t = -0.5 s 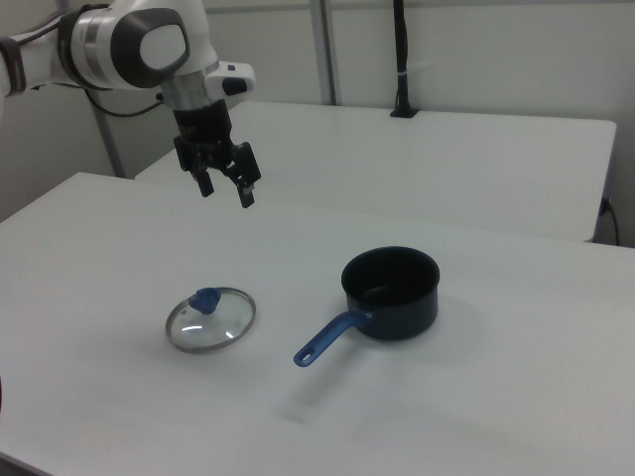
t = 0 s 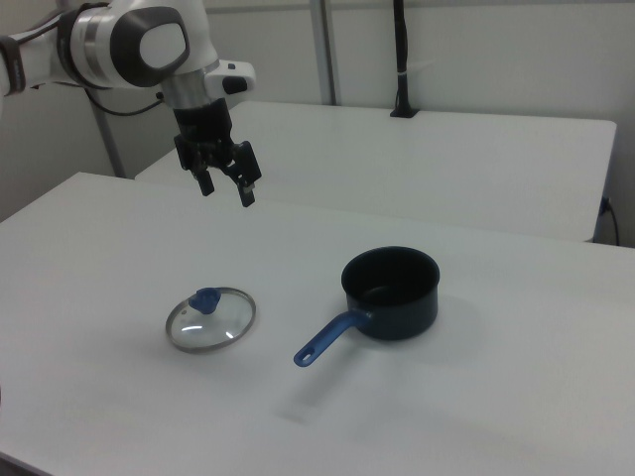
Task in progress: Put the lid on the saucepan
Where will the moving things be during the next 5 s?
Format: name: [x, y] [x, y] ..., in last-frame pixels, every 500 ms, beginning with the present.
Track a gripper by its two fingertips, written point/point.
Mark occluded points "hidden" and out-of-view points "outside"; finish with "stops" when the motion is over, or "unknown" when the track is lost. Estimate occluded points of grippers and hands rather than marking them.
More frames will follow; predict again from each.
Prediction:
glass lid with blue knob: [210, 318] [210, 318] [210, 318] [210, 318] [209, 318] [208, 318] [209, 316] [227, 290] [245, 263] [300, 235] [330, 242]
gripper: [249, 204]/[212, 195] [249, 204]/[212, 195] [235, 222]/[196, 214] [215, 260]/[175, 255] [218, 295]/[179, 290] [224, 300]/[188, 295] [219, 304]/[189, 301] [221, 305]/[196, 301] [256, 252]/[231, 247] [309, 223]/[283, 218] [362, 238]/[336, 232]

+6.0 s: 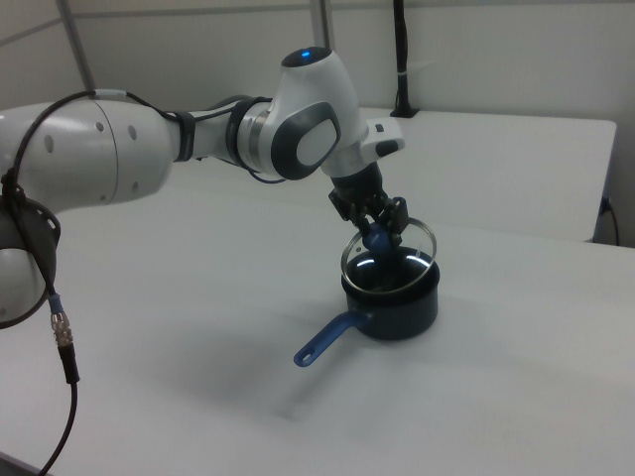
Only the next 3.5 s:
glass lid with blue knob: [388, 255] [388, 257] [387, 260] [386, 263] [385, 268] stops
gripper: [398, 245]/[372, 238] [398, 248]/[371, 242] [398, 249]/[371, 242] [395, 254]/[369, 247] [398, 260]/[364, 250] [396, 247]/[356, 237] [312, 203]/[271, 195] [244, 196]/[205, 188]

